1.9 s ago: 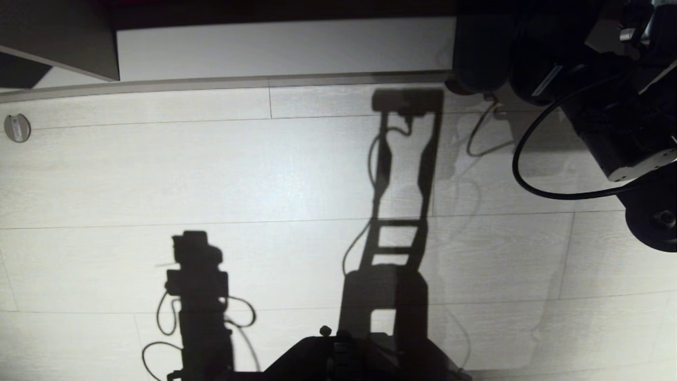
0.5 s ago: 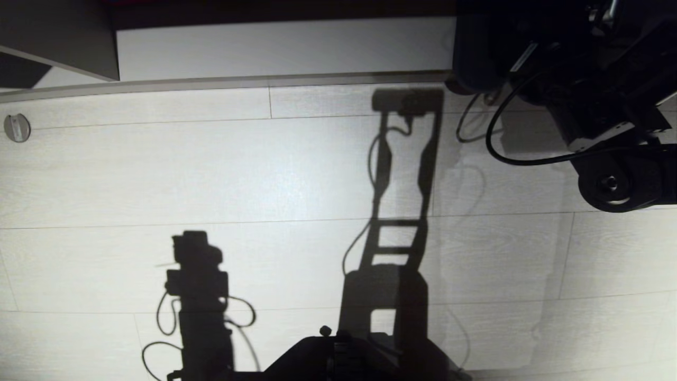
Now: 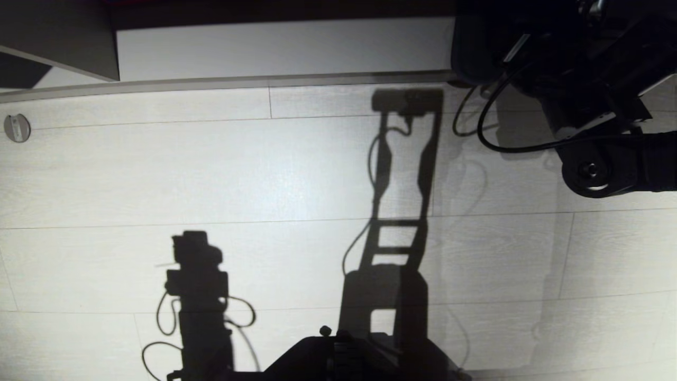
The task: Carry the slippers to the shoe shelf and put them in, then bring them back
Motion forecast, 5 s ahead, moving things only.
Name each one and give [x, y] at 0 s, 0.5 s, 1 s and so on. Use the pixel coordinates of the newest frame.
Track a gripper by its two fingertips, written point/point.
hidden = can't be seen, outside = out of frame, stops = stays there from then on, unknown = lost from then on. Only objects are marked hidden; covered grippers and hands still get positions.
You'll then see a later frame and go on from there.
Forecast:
pair of blue slippers: [506, 25] [506, 22] [509, 20] [513, 18] [518, 17] [524, 16] [530, 16] [536, 21] [556, 32] [586, 44] [615, 57]
robot's right gripper: [495, 2]/[558, 7] outside/[560, 1] outside outside outside outside outside outside outside [611, 8]/[612, 9] [633, 36]/[635, 36]

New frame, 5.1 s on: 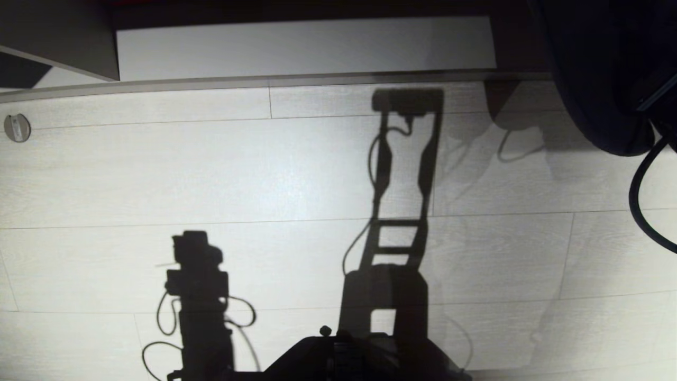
pair of blue slippers: [619, 58] [632, 140] [644, 242] [639, 324] [618, 349] [621, 348] stops
robot's right gripper: [636, 39]/[638, 40] [669, 131]/[671, 131] outside outside outside stops

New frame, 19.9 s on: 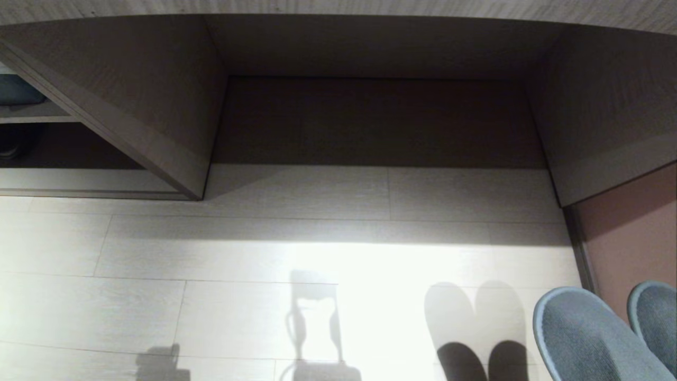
pair of blue slippers: [621, 349] [621, 349] [621, 349] [621, 349] [620, 349] [620, 349] [620, 349] [620, 330] [619, 270] [618, 211] [618, 176]
robot's right gripper: outside outside outside outside outside outside outside outside outside outside [624, 110]/[626, 110]

